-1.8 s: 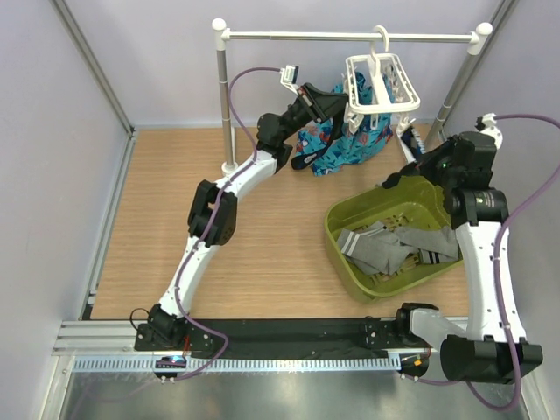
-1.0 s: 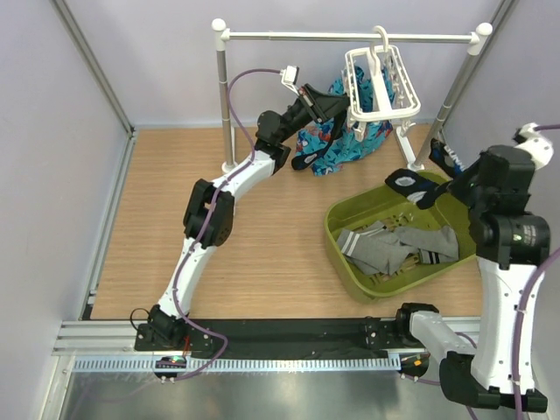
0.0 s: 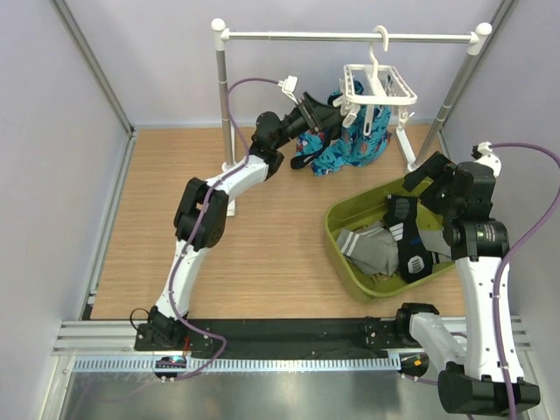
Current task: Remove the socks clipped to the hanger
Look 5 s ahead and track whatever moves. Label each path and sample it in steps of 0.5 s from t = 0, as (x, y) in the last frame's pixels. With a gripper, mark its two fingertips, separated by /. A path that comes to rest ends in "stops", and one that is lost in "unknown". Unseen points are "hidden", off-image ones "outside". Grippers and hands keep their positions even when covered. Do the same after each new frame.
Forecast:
black sock: (322, 142) (324, 140) (326, 137) (325, 139) (320, 141) (315, 143) (311, 146) (310, 150) (312, 154) stops
white clip hanger: (378, 85) (366, 82) (363, 82) (364, 83) (366, 84) (368, 84) (368, 84) (374, 84) (384, 85) stops
robot's left gripper: (345, 114)/(348, 110) (332, 121)/(338, 116) (313, 135)/(323, 128) (283, 157)/(299, 153) (264, 165)/(280, 163) (259, 163)/(276, 163) (272, 115)/(292, 114) (290, 107)/(309, 107) (317, 97)/(335, 101) (333, 97)/(350, 101) (330, 101)/(345, 104)
robot's right gripper: (409, 177)/(437, 197) (380, 171)/(405, 184) (342, 158)/(366, 164) (325, 150)/(347, 156) (313, 139)/(338, 145) (323, 133)/(326, 133) (307, 141)/(308, 141) (302, 146)/(303, 146) (308, 154)/(308, 154) stops

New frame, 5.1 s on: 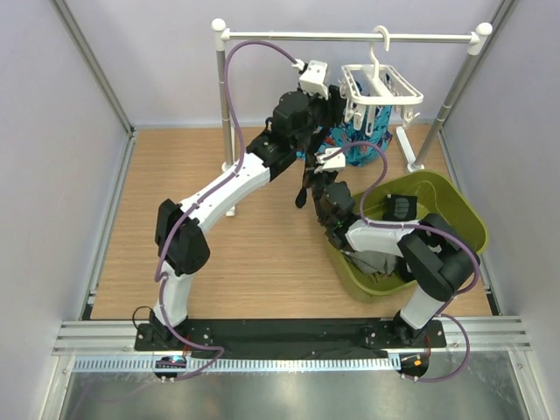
robot's left gripper: (331, 96)/(346, 100) (338, 98)/(350, 101) (342, 93)/(356, 96) (343, 96)/(353, 99) (347, 94)/(352, 96) (345, 95)/(355, 97) (343, 95)/(355, 97) (345, 96)/(355, 97) (341, 97)/(356, 100) (338, 93)/(354, 96) (345, 90)/(347, 90)

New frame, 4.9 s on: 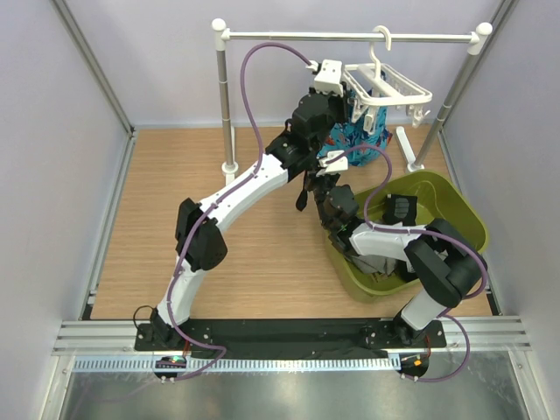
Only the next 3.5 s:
black sock: (315, 155) (313, 157) (314, 165) (325, 188) (337, 211) (382, 229) (394, 237) (387, 239)
white clip hanger: (384, 85) (380, 85) (388, 85) (375, 83) (362, 81) (364, 81) (367, 82) (372, 83)
robot's left gripper: (344, 90)/(348, 91) (346, 86)/(347, 86) (333, 98)/(352, 102) (273, 101)/(311, 100) (213, 132)/(248, 134) (214, 184)/(245, 191) (215, 196)/(246, 207) (210, 193)/(240, 209)
robot's right gripper: (311, 157)/(311, 157) (310, 157)/(311, 157) (306, 155)/(307, 155) (297, 165)/(298, 165) (346, 178)/(346, 178) (400, 189)/(401, 189) (400, 197)/(433, 204) (367, 184)/(401, 188)

